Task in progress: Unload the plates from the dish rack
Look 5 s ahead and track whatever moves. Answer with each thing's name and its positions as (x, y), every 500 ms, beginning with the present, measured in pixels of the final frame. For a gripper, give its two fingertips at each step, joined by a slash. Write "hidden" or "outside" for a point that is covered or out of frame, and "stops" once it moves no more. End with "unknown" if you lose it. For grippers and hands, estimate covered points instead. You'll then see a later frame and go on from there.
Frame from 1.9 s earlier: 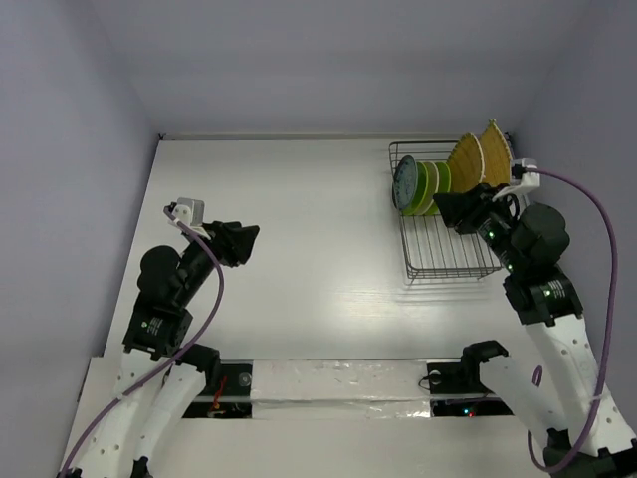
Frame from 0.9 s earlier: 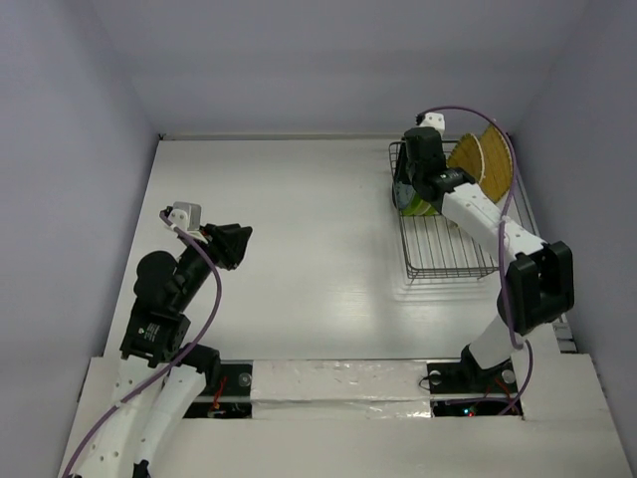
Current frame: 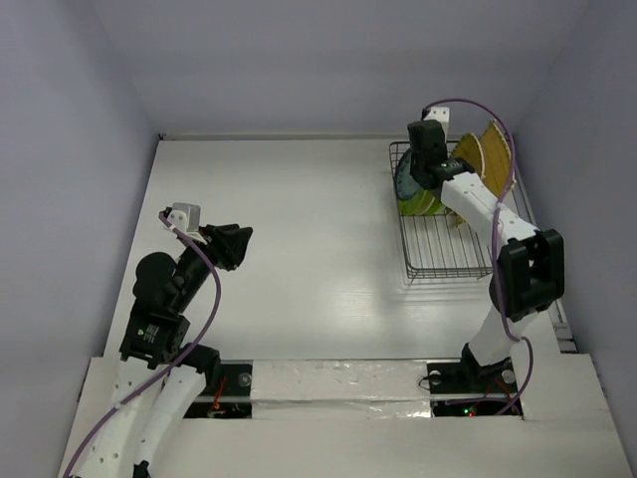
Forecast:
blue patterned plate: (408, 173) (395, 148) (266, 209) (264, 221) (263, 227) stops
green plate: (413, 188) (413, 188) (413, 188) (413, 188) (413, 188) (413, 188) (420, 179) (401, 157) (318, 193) (266, 213) (265, 221)
right gripper: (413, 170)/(418, 169) (406, 152)/(411, 150) (285, 200)/(288, 196) (283, 202)/(291, 178) (362, 185)/(375, 169) (416, 184)/(426, 179) (424, 183)/(430, 180) (415, 165)/(420, 160) (338, 196)/(342, 191) (285, 213)/(288, 210) (280, 217)/(284, 211)

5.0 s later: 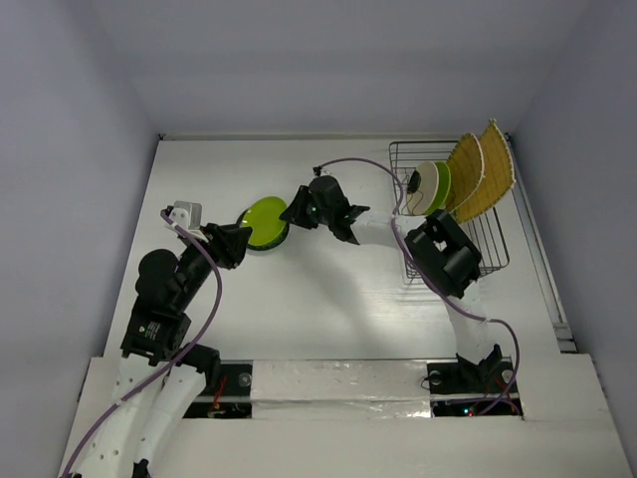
cream plate with dark patch: (423, 188) (423, 188) (423, 188) (423, 188) (433, 170) (369, 156) (276, 217) (265, 221) stops
right gripper: (279, 218)/(282, 214) (302, 200)/(314, 177) (407, 189)/(427, 184) (424, 189)/(433, 186) (436, 176)/(441, 173) (384, 164)/(388, 160) (294, 219)/(297, 215) (278, 219)/(281, 215) (287, 214)/(304, 182) (387, 190)/(404, 178) (424, 186)/(436, 181)

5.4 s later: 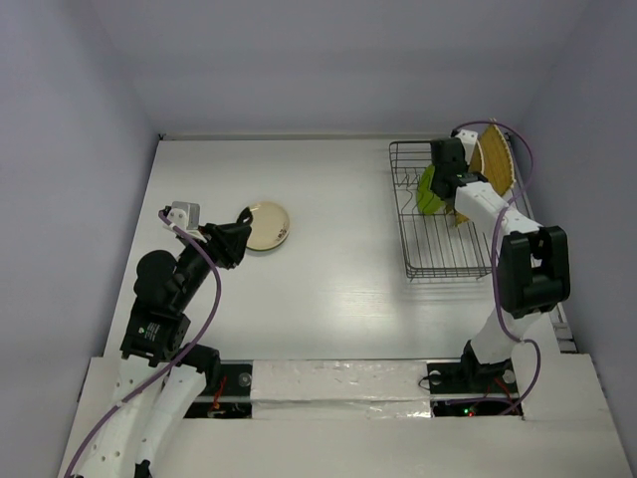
green plate: (434, 188) (436, 172) (424, 157) (306, 202) (263, 218) (262, 223) stops
right gripper: (436, 188)/(444, 186) (441, 176)/(445, 174) (432, 167)/(437, 164) (324, 202)/(328, 198) (282, 214)/(285, 210) (274, 206)/(284, 183) (372, 186)/(388, 157) (443, 180)/(468, 170) (462, 180)/(477, 179) (464, 173)/(470, 172) (439, 160)/(444, 157)

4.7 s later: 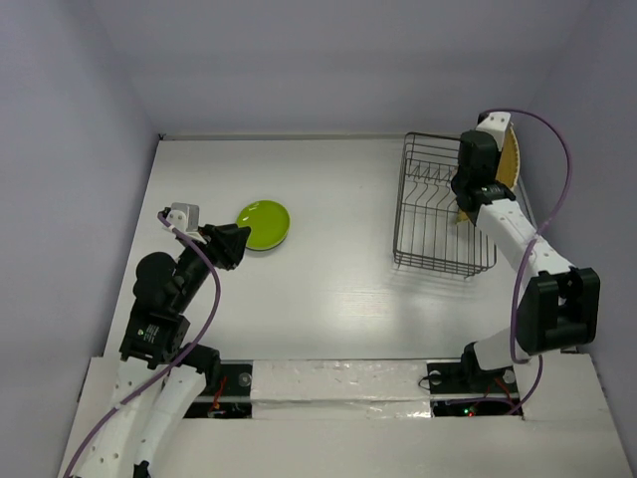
rounded woven bamboo plate: hidden (386, 135) (358, 173) (320, 252) (316, 275) stops
left gripper: (237, 224)/(251, 228) (237, 224)/(251, 228) (237, 224)/(251, 228) (237, 224)/(251, 228) (238, 224)/(251, 227) (240, 225)/(248, 227) (240, 226)/(246, 228) (240, 229)/(250, 232) (241, 232)/(254, 236) (243, 234)/(256, 240) (244, 235)/(257, 241)
right gripper: (463, 169)/(469, 168) (427, 156)/(431, 151) (382, 177)/(386, 173) (344, 237)/(347, 233) (346, 243)/(349, 239) (362, 209)/(367, 205) (401, 179)/(410, 175) (444, 182)/(467, 184) (482, 186)/(515, 191) (492, 187)/(504, 189) (476, 186)/(482, 187)

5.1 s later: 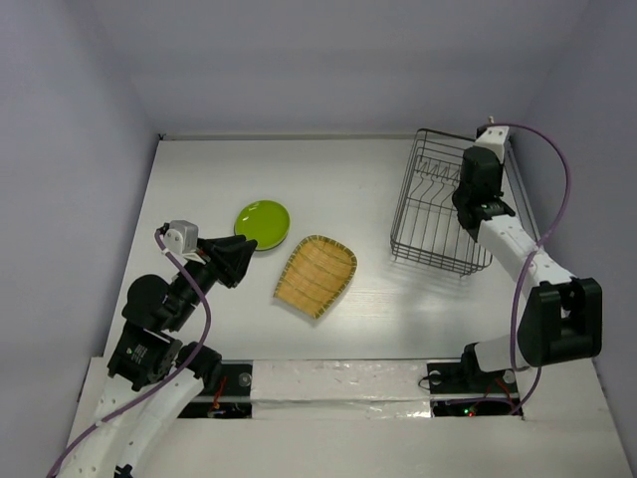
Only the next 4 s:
square woven bamboo plate: (482, 172) (508, 160) (443, 135) (314, 239) (302, 263) (309, 265) (304, 274) stops
left gripper: (244, 235)/(257, 241) (245, 235)/(258, 241) (244, 233)/(257, 239) (236, 230)/(249, 233) (233, 227)/(246, 229) (233, 227)/(246, 229) (233, 227)/(247, 229) (230, 226)/(251, 230) (224, 224)/(256, 231)
right gripper: (469, 186)/(475, 186) (487, 175)/(493, 175) (464, 160)/(469, 156) (354, 232)/(357, 228) (337, 250)/(340, 246) (348, 255)/(350, 252) (346, 249)/(366, 225) (379, 233)/(389, 226) (449, 219)/(473, 203)

